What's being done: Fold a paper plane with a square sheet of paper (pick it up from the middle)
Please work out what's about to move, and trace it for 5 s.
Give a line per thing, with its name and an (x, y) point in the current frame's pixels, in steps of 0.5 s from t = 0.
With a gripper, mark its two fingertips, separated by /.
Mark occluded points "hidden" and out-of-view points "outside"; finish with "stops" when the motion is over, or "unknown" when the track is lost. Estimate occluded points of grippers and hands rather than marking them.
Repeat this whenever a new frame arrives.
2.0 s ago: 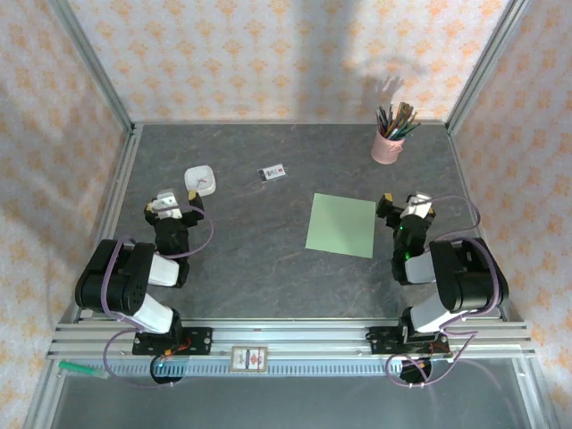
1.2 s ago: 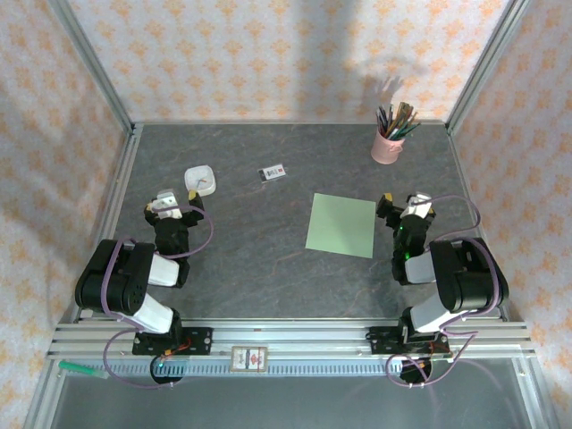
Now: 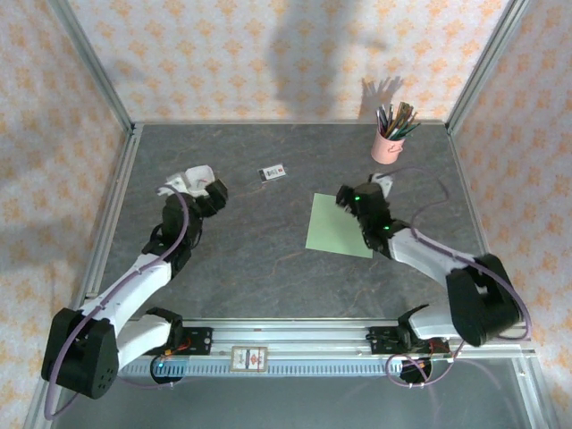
green paper sheet: (341, 225) (338, 225) (298, 232) (271, 234) stops
robot's left gripper: (189, 195)/(215, 181) (214, 210)/(241, 201) (209, 214)/(238, 204) (229, 228)/(258, 220) (262, 227)/(294, 224) (257, 224)/(287, 226) (258, 226)/(288, 228) stops
robot's right gripper: (348, 190)/(372, 199) (331, 219)/(354, 225) (282, 222)/(302, 232) (296, 188)/(319, 201) (352, 183)/(382, 194) (354, 186)/(384, 196) stops

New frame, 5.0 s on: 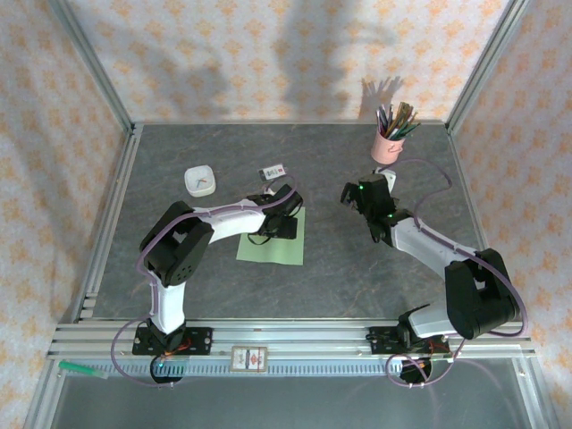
green paper sheet: (272, 233) (273, 232) (311, 226) (304, 239) (297, 247) stops
robot's left gripper: (261, 228)/(287, 230) (269, 228)/(283, 229) (305, 221)/(310, 220) (300, 238)/(304, 236) (292, 243)/(296, 241) stops
robot's right gripper: (352, 190)/(382, 199) (352, 190)/(382, 199) (355, 186)/(386, 196) (333, 196)/(360, 200) (313, 225)/(323, 226) (302, 228)/(308, 229) (301, 229)/(306, 230) (305, 229)/(309, 230) (306, 225)/(311, 226) (306, 230)/(309, 230) (305, 237)/(307, 237)

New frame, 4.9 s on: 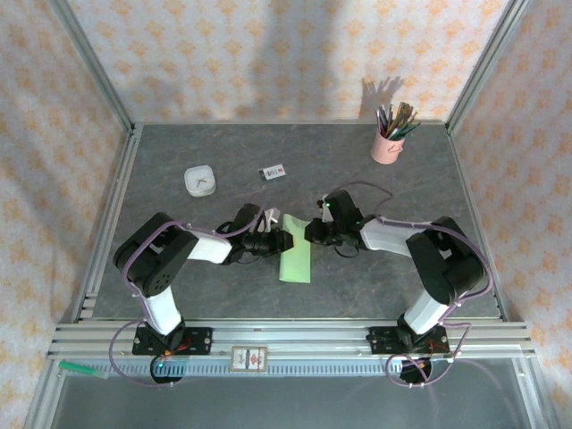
robot's left gripper: (289, 245)/(294, 243) (289, 245)/(294, 243) (289, 245)/(294, 243) (289, 245)/(295, 243) (287, 243)/(299, 240) (274, 231)/(286, 229) (292, 239)/(296, 238) (286, 242)/(290, 240) (285, 247)/(290, 246) (285, 250)/(290, 249) (280, 259)/(286, 258)

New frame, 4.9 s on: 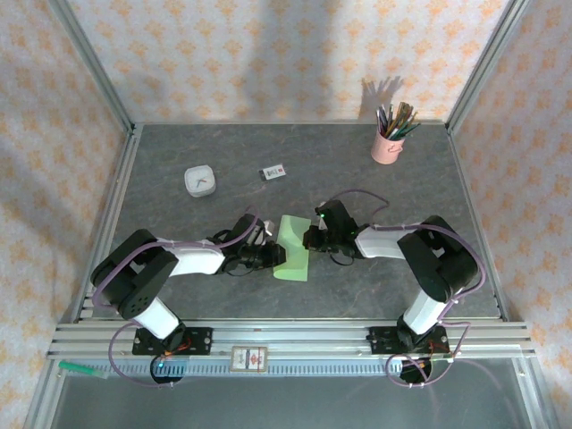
robot's left gripper: (280, 259)/(286, 258) (281, 264)/(287, 263) (281, 265)/(287, 264) (278, 268)/(285, 267) (275, 269)/(282, 267) (289, 230)/(295, 229) (287, 228)/(293, 226) (286, 220)/(293, 218) (288, 215)/(294, 213) (287, 213)/(294, 211) (282, 213)/(289, 211)

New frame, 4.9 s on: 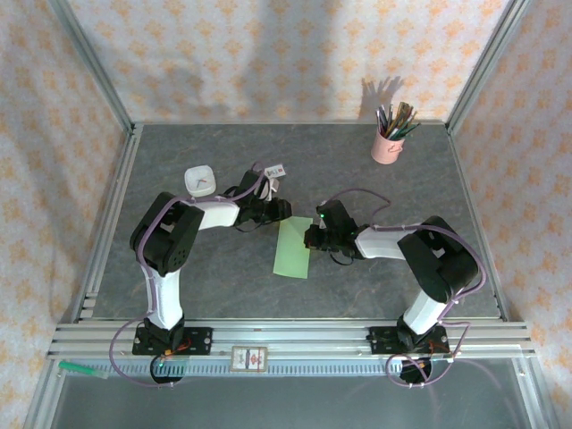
robot's left gripper: (283, 215)/(291, 212) (282, 211)/(290, 209) (281, 248)/(289, 246) (277, 255)/(285, 253) (280, 262)/(287, 260) (280, 262)/(287, 260) (281, 263)/(289, 261) (284, 258)/(291, 256) (285, 252)/(291, 250) (282, 255)/(288, 253) (282, 255)/(287, 254)

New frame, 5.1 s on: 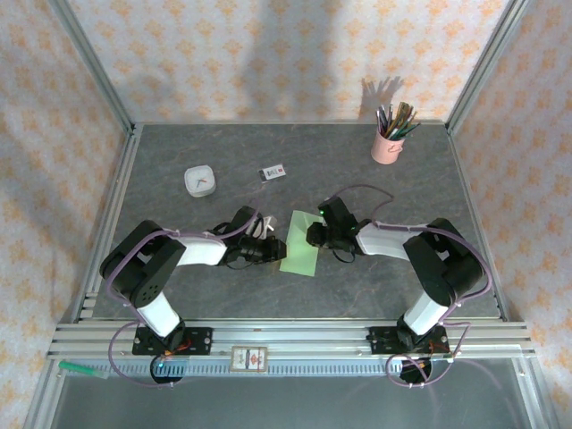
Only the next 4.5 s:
robot's right gripper: (311, 236)/(317, 237) (312, 237)/(317, 238) (313, 237)/(317, 238) (310, 236)/(318, 237) (303, 225)/(312, 226) (287, 227)/(290, 228) (287, 227)/(289, 228) (287, 225)/(289, 226) (287, 217)/(289, 218) (287, 208)/(290, 209)

